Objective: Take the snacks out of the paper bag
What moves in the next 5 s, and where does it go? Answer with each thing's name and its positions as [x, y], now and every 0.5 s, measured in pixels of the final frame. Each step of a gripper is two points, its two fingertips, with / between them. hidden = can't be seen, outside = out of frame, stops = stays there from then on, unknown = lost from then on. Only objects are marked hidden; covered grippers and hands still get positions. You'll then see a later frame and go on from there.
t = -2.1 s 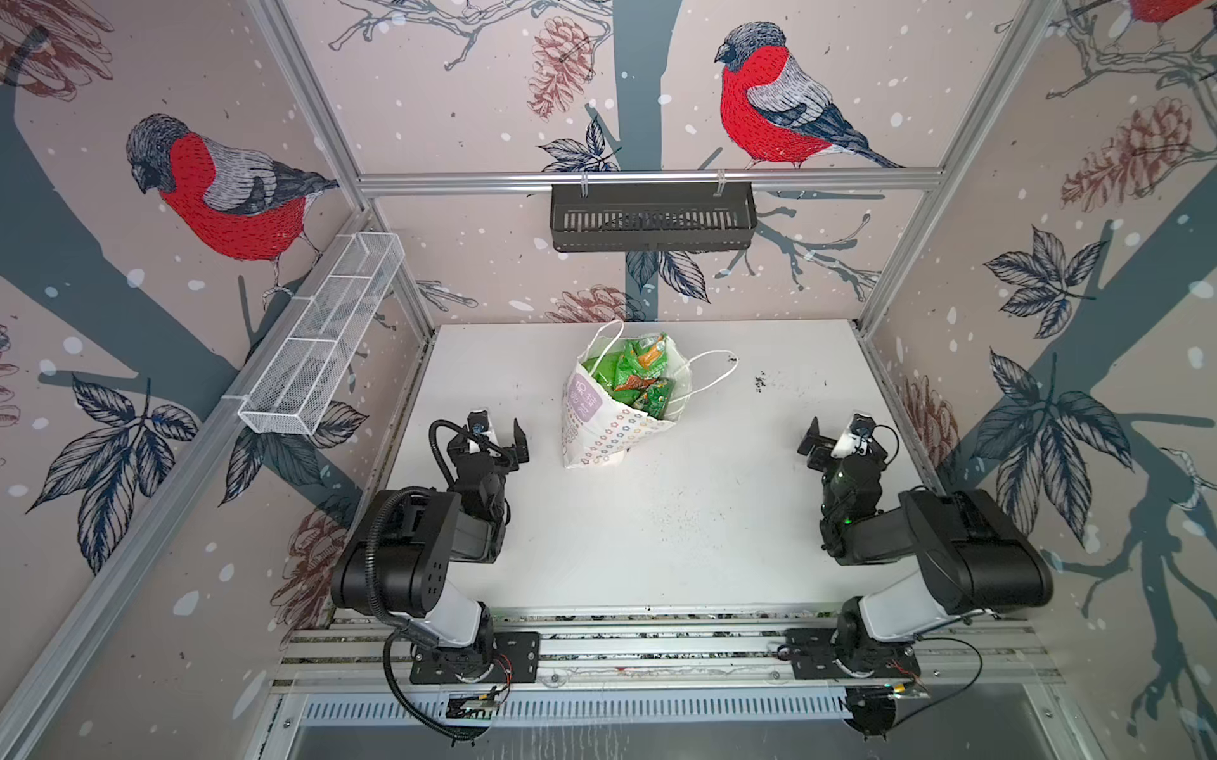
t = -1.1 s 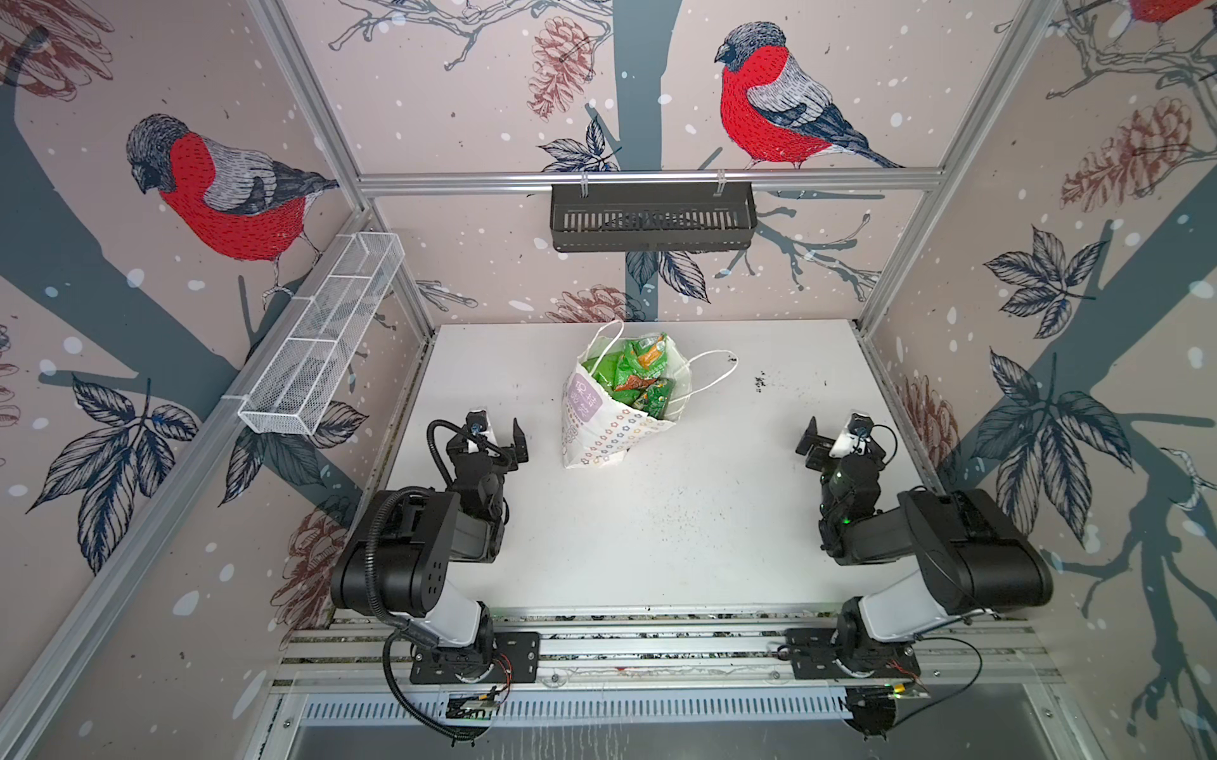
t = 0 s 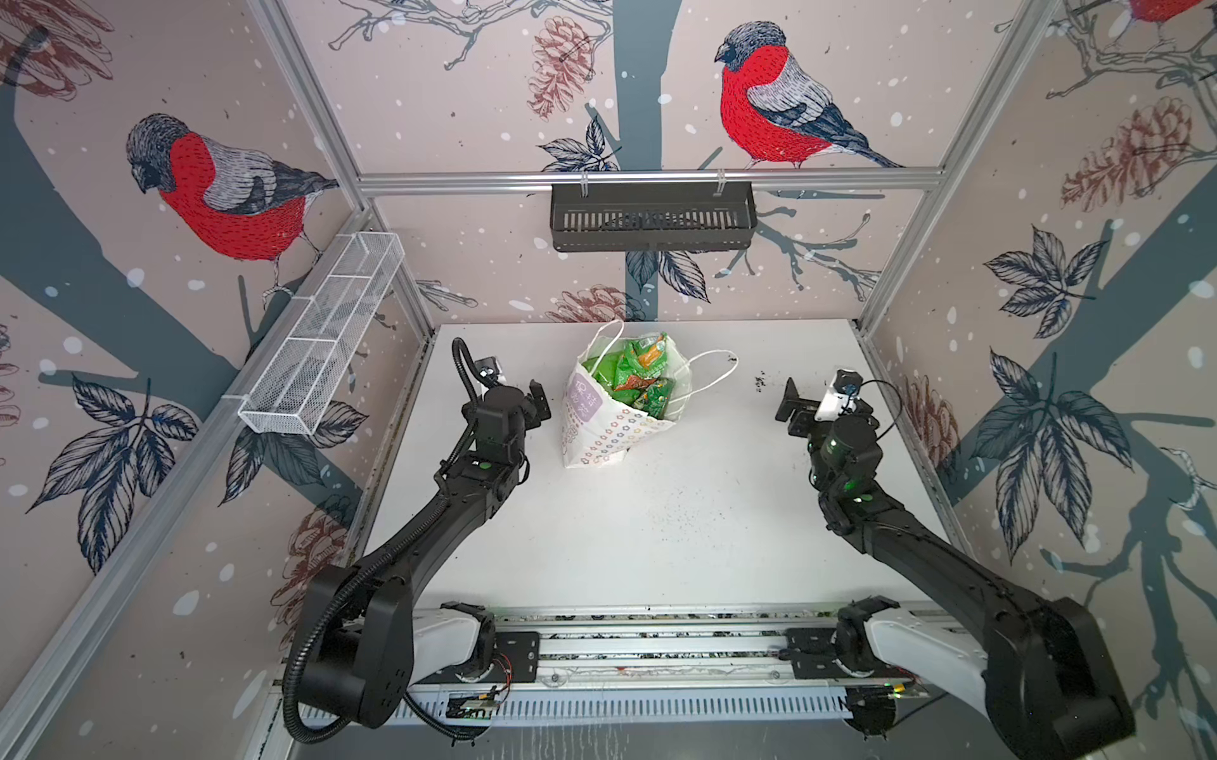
robot's right gripper: [790, 379]/[842, 387] [740, 372]/[781, 377] [680, 380]/[714, 385] [685, 391]/[716, 401] [695, 385]/[711, 394] [697, 400]/[712, 407] [691, 404]/[704, 411] [683, 393]/[697, 399] [673, 365]/[687, 370] [681, 367]/[681, 367] [690, 360]/[690, 360]

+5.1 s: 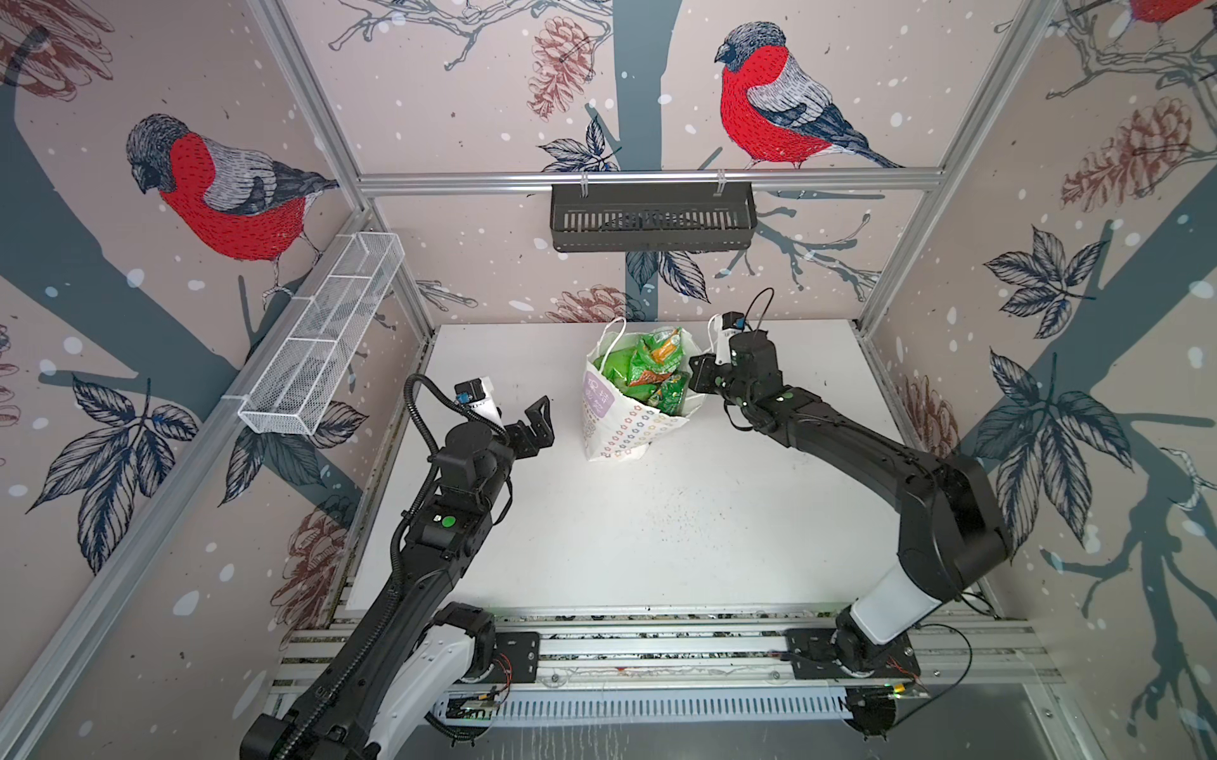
white patterned paper bag: [637, 393] [671, 374] [675, 370] [687, 363] [692, 365] [693, 372] [692, 376] stops
green and orange snack packet: [650, 378] [683, 359] [685, 355] [698, 351] [702, 357] [701, 364] [699, 368] [698, 372] [696, 372] [693, 375] [686, 388]
dark green snack packet: [669, 393] [698, 380] [702, 374] [715, 372] [719, 382] [718, 386] [717, 388] stops
light green chip bag: [639, 359] [666, 344] [667, 340] [681, 336] [687, 342] [690, 349] [690, 353] stops
Fox's candy packet: hidden hidden [671, 380] [687, 388] [692, 399] [692, 405] stops
robot's left gripper: [500, 409]/[546, 399] [502, 401]/[548, 392] [530, 383]/[573, 380] [614, 355]/[661, 366] [653, 351]/[694, 360] [664, 350]/[706, 360] [652, 355]/[692, 363] [662, 355]/[697, 360] [675, 368]/[710, 375] [649, 369]/[686, 374] [640, 371]/[680, 377]
robot's right gripper: [694, 358]/[694, 358] [725, 336]/[726, 336] [728, 328]/[729, 328] [737, 314]/[738, 313] [734, 321]/[734, 321] [733, 322]/[733, 322] [728, 324]/[729, 324] stops

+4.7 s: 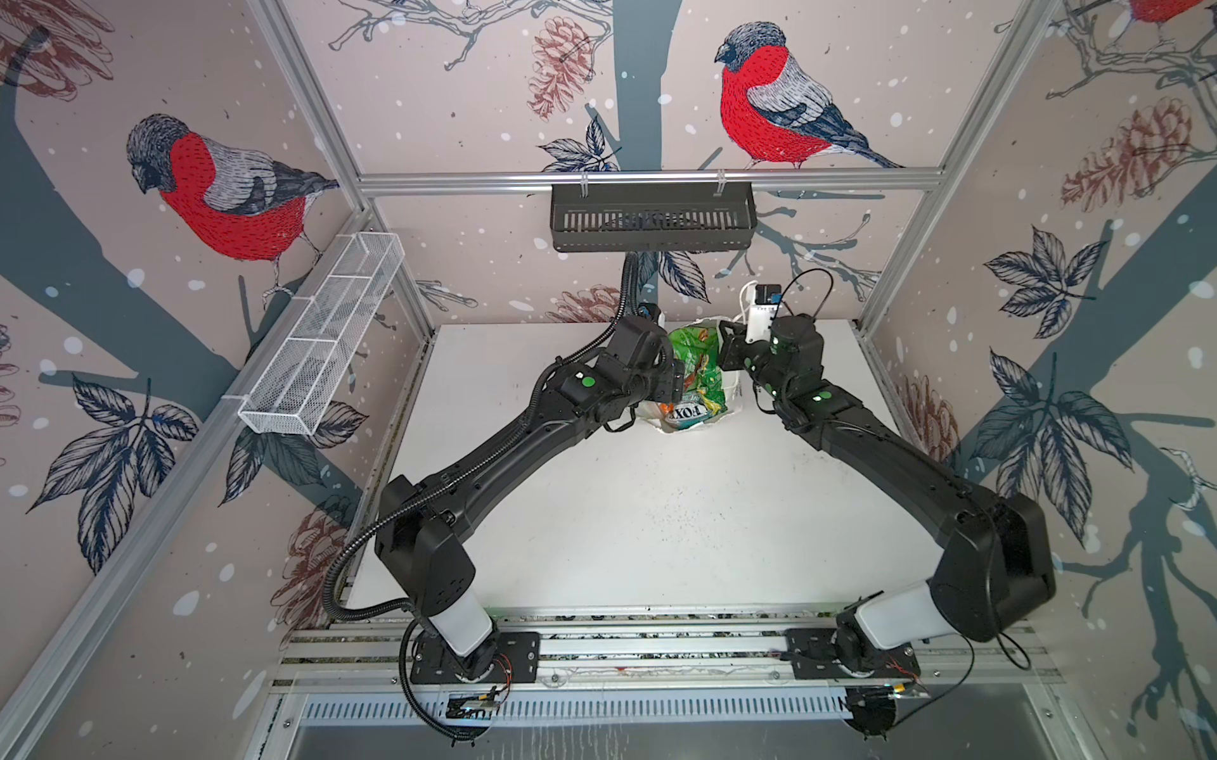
green and orange snack packet: [692, 376] [684, 393] [681, 395] [684, 386] [687, 376] [677, 370] [654, 357] [596, 353] [550, 358] [531, 383] [516, 405]
robot's left gripper: [644, 367]/[683, 373] [642, 369]/[682, 376] [643, 383]/[675, 391] [652, 379]/[660, 382] [657, 370]/[659, 370] [648, 364]/[649, 364] [633, 350]/[634, 350] [578, 341]/[579, 341] [531, 366]/[533, 366] [511, 388]/[513, 388] [498, 405]/[499, 405]

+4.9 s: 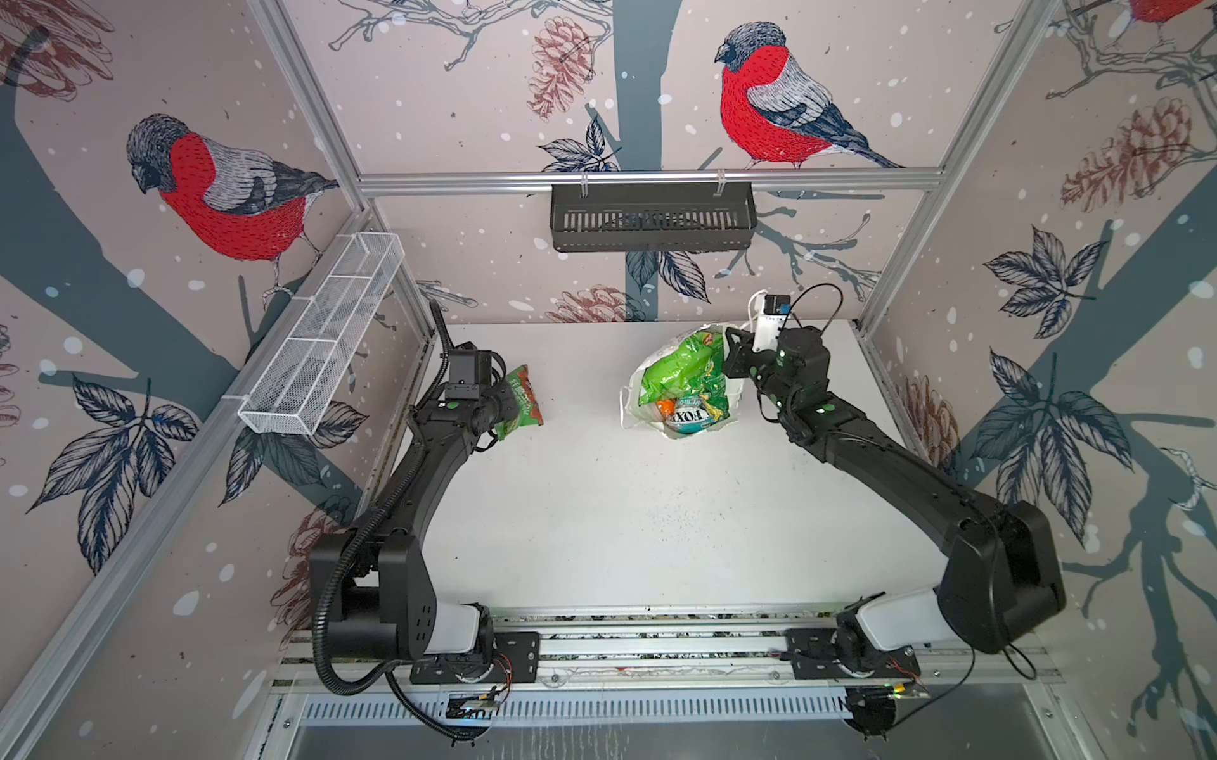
green and orange snack packet: [515, 401] [519, 420] [525, 433] [525, 433] hidden hidden hidden [525, 433] stops
robot's left gripper: [497, 402]/[499, 401] [502, 416]/[504, 416] [497, 420]/[515, 414] [516, 386]/[545, 383] [603, 358]/[635, 363] [630, 368]/[664, 375] [644, 375]/[678, 384] [654, 377]/[688, 386] [669, 385]/[700, 394] [685, 380]/[717, 391] [686, 377]/[711, 385]

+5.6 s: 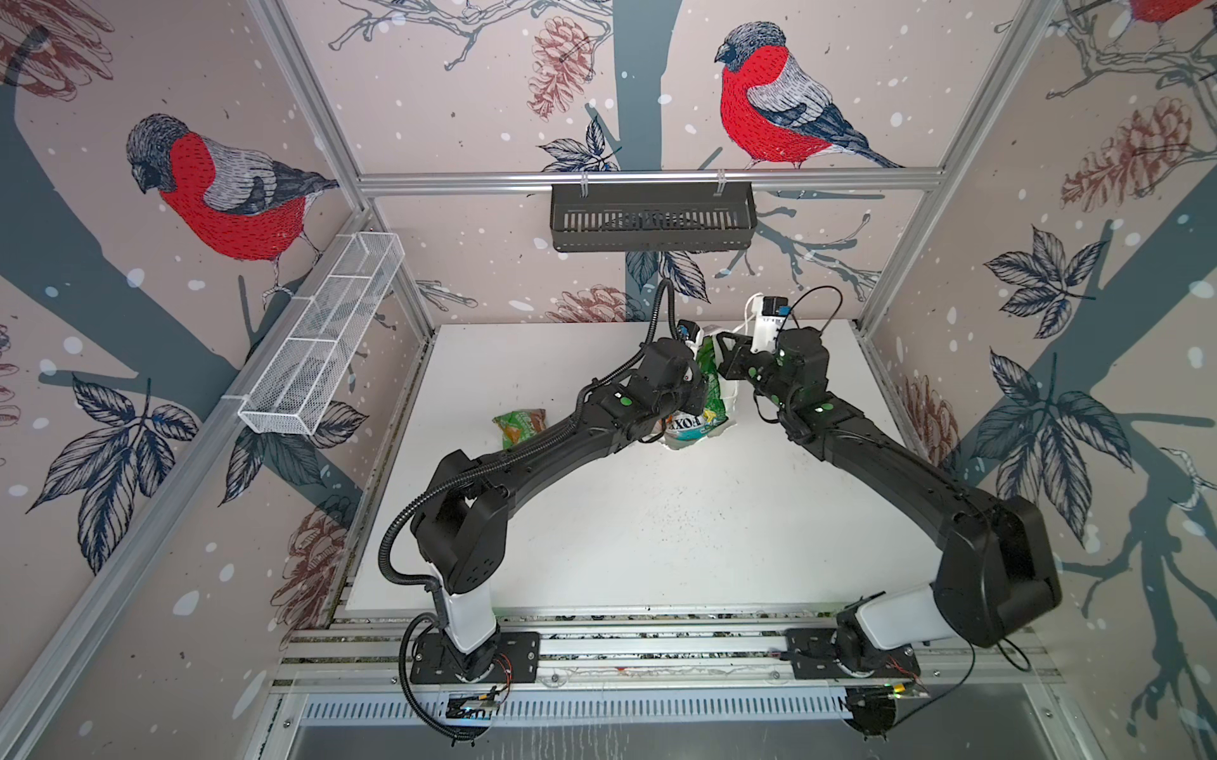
green and orange snack packet: [525, 433] [525, 433] [525, 433] [525, 433] [525, 433] hidden [525, 433] [525, 433] [525, 433] [533, 434] [553, 434]
dark green snack packet: [709, 388] [709, 388] [706, 384] [699, 381] [686, 375] [660, 364] [589, 341] [547, 336] [530, 365] [518, 392] [517, 418]
robot's left gripper: [692, 375]/[706, 379] [696, 374]/[700, 376] [694, 376]/[696, 377] [691, 371]/[692, 372] [678, 364]/[680, 365] [656, 349]/[658, 349] [584, 330]/[586, 330] [539, 331]/[541, 331] [527, 351]/[529, 351] [503, 381]/[505, 381] [508, 397]/[510, 396]

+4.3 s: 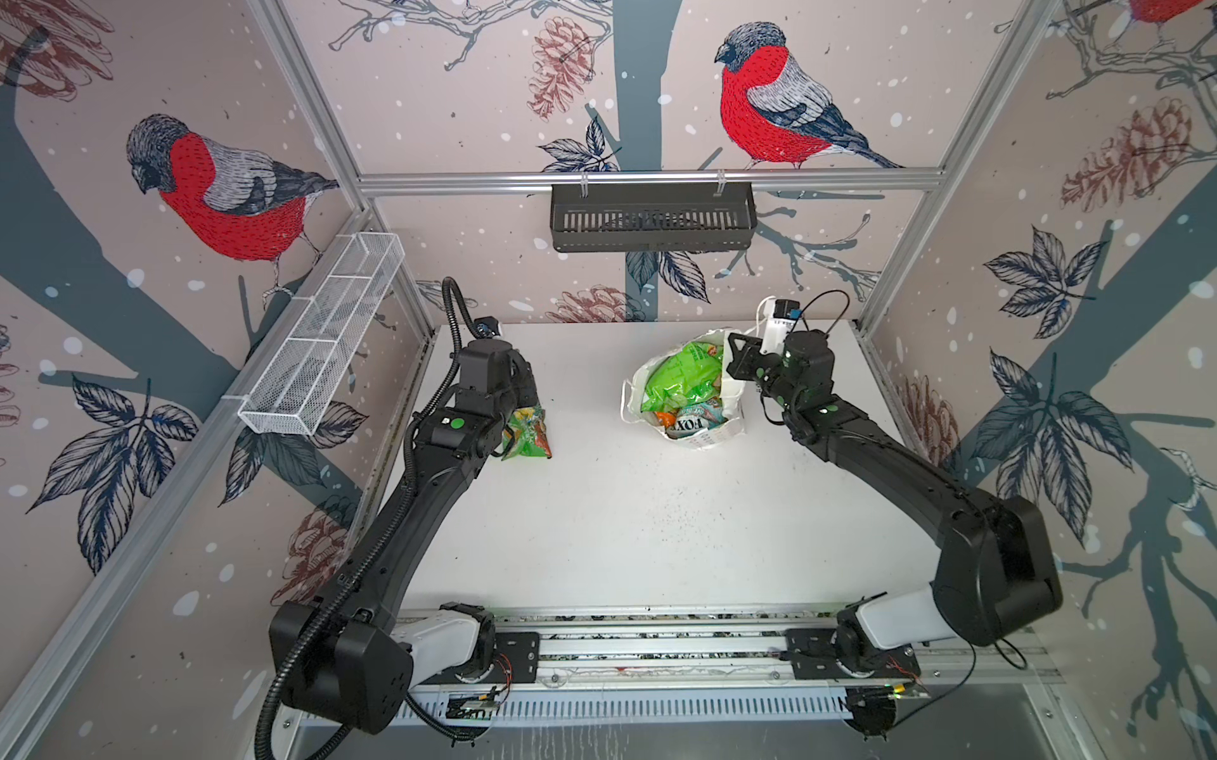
white patterned paper bag: [685, 389] [684, 389] [683, 389] [682, 391] [679, 399] [678, 408] [678, 413] stops
green and orange snack packet: [525, 433] [545, 434] [565, 435] [583, 435] [581, 435] [579, 435] [578, 435] [576, 435] hidden hidden hidden
dark green snack packet: [519, 382] [517, 408] [516, 434] [515, 443] [515, 443] [515, 443] hidden hidden [498, 427] stops
light green chip bag: [683, 376] [679, 376] [676, 376] [674, 378] [669, 387] [666, 398] stops
Fox's candy packet: [690, 420] [689, 416] [689, 413] [687, 416] [683, 430] [681, 443] [681, 445] [677, 445] [679, 449] [679, 455] [680, 459]
robot's left gripper: [512, 371]/[514, 371] [505, 390]/[506, 389] [503, 397]/[527, 390] [497, 393]/[541, 386] [506, 380]/[550, 375] [538, 371]/[582, 375] [568, 377]/[613, 387] [610, 383]/[657, 402] [629, 392]/[675, 409] [646, 389]/[688, 407] [657, 401]/[698, 419]
robot's right gripper: [731, 336]/[731, 336] [724, 332]/[724, 332] [718, 332]/[718, 332] [714, 331]/[714, 331] [706, 339]/[706, 339] [698, 348]/[699, 348] stops

